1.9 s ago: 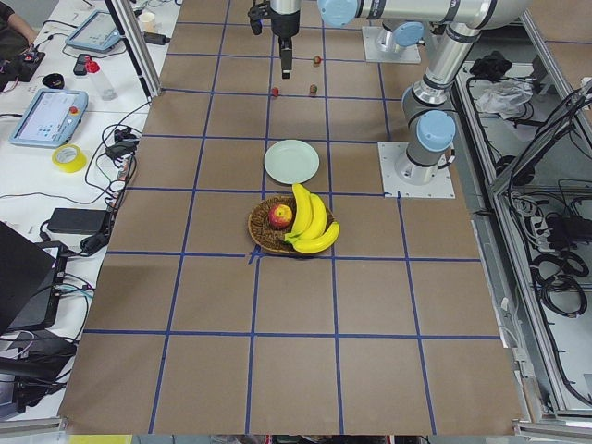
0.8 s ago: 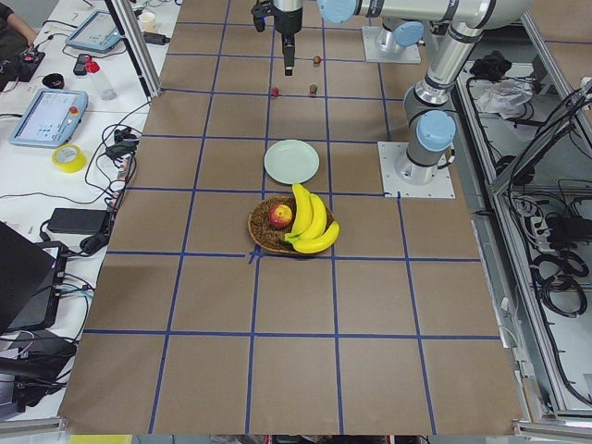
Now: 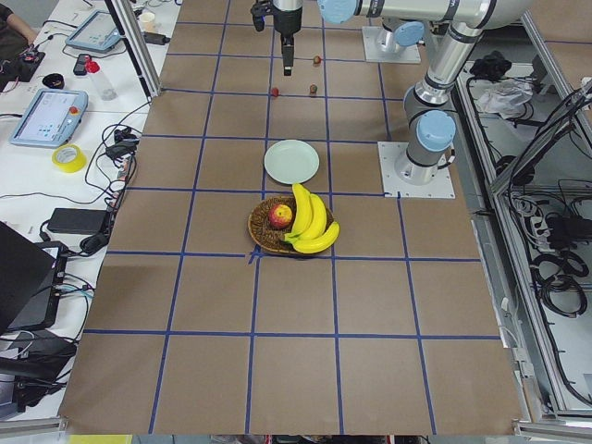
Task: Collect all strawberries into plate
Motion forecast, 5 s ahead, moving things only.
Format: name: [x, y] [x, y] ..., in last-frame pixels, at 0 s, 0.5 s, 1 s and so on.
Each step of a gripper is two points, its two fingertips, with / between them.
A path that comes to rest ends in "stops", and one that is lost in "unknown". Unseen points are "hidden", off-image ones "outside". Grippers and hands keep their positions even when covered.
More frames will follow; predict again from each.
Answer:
red strawberry: [275, 92] [275, 92] [275, 92] [275, 92] [275, 92] [275, 92] [274, 92] [273, 92] [278, 100] [285, 111] [288, 116]
robot's left gripper: [287, 77]/[285, 59] [286, 77]/[284, 59] [286, 79]/[284, 61] [286, 82]/[284, 65] [287, 85]/[285, 68] [287, 87]/[285, 70] stops
robot's right gripper: outside [266, 0]/outside [263, 10]/outside [257, 51]/[261, 40] [262, 84]/[268, 72] [272, 98]/[278, 85] [275, 98]/[278, 91] [273, 96]/[275, 91] [276, 104]/[279, 99] [286, 117]/[288, 112] [287, 119]/[292, 108]

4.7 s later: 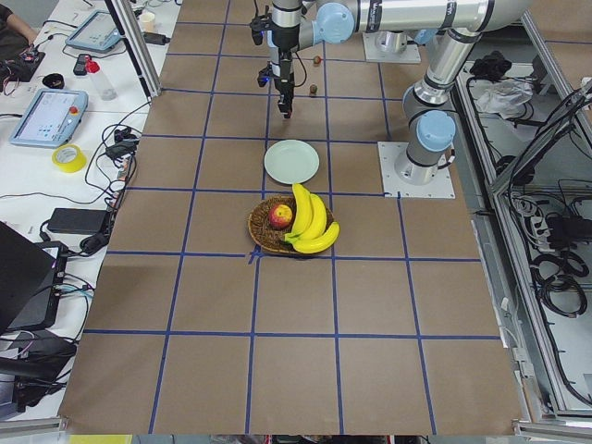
dark strawberry with green top: [313, 89] [313, 89] [313, 89] [313, 89] [313, 89] [313, 89] [313, 90] [313, 91] [303, 93] [295, 101] [294, 105]
robot's right gripper: [288, 119]/[290, 113] [285, 114]/[291, 101] [291, 93]/[295, 79] [305, 97]/[308, 83] [309, 97]/[310, 87] [313, 97]/[313, 88] [313, 96]/[313, 88] [314, 96]/[314, 91] [304, 95]/[305, 90] [294, 107]/[295, 102] [291, 108]/[294, 96]

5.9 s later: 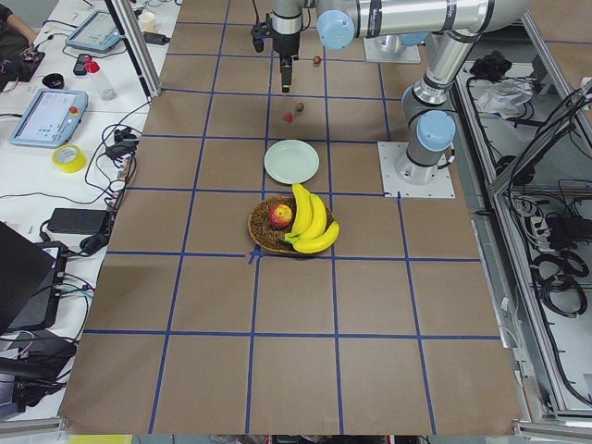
red strawberry: [316, 60] [316, 60] [316, 60] [316, 60] [313, 63] [299, 75] [290, 92] [283, 103] stops
robot's right gripper: [297, 62]/[298, 49] [311, 63]/[311, 49] [319, 70]/[320, 58] [320, 69]/[320, 63] [315, 68]/[316, 64] [299, 81]/[301, 77] [290, 102]/[293, 98] [285, 108]/[287, 104] [283, 110]/[289, 101] [282, 97]/[287, 88] [269, 47]/[273, 39]

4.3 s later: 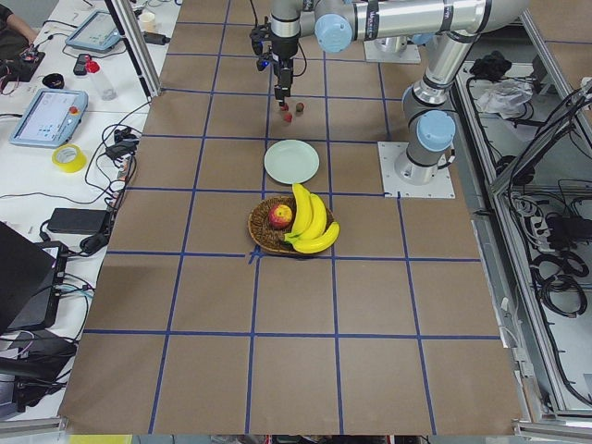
robot's left gripper: [285, 95]/[283, 77] [285, 96]/[284, 78] [286, 95]/[285, 78] [293, 95]/[291, 77] [294, 102]/[291, 85] [293, 115]/[286, 99] [293, 120]/[283, 106] [293, 125]/[284, 111] [293, 126]/[285, 113] [289, 124]/[285, 117] [275, 119]/[273, 113]
robot's right gripper: [283, 107]/[288, 99] [274, 72]/[279, 63] [266, 21]/[270, 13] outside outside outside stops

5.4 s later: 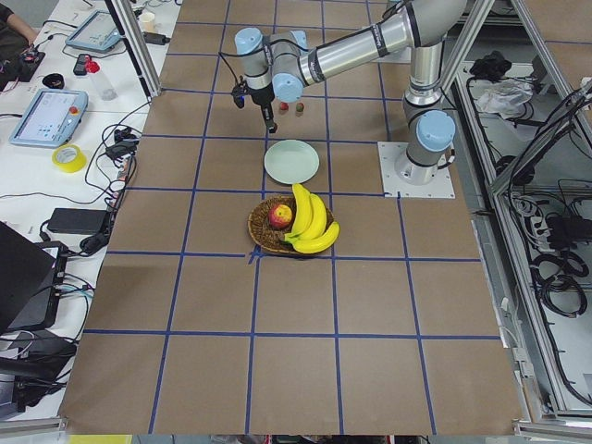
red strawberry: [273, 128] [280, 148] [286, 164] [290, 171] [295, 175] stops
red strawberry: [283, 106] hidden hidden hidden hidden [283, 106] [283, 106] [283, 106] [279, 107] [275, 107] [278, 120]
robot's left gripper: [273, 132]/[272, 126] [284, 157]/[282, 151] [288, 164]/[286, 158] [289, 161]/[285, 148] [283, 131]/[280, 116] [281, 112]/[281, 97] [280, 108]/[282, 93] [278, 113]/[282, 97] [285, 115]/[287, 103] [279, 110]/[281, 106] [274, 125]/[275, 120]

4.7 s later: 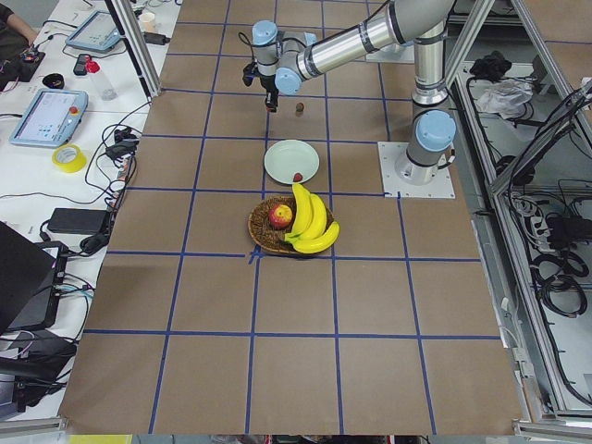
dark strawberry with green top: [300, 107] hidden hidden hidden [300, 107] [300, 107] [300, 107] [300, 107] [292, 115] [279, 128] [278, 145]
red strawberry: [273, 107] [282, 129] [291, 150] [295, 161] stops
robot's left gripper: [274, 113]/[275, 108] [278, 138]/[278, 133] [292, 159]/[292, 152] [284, 152]/[286, 133] [284, 118]/[290, 102] [291, 111]/[295, 95] [298, 115]/[299, 98] [301, 117]/[302, 103] [295, 112]/[295, 107] [277, 127]/[278, 122] [280, 154]/[282, 148]

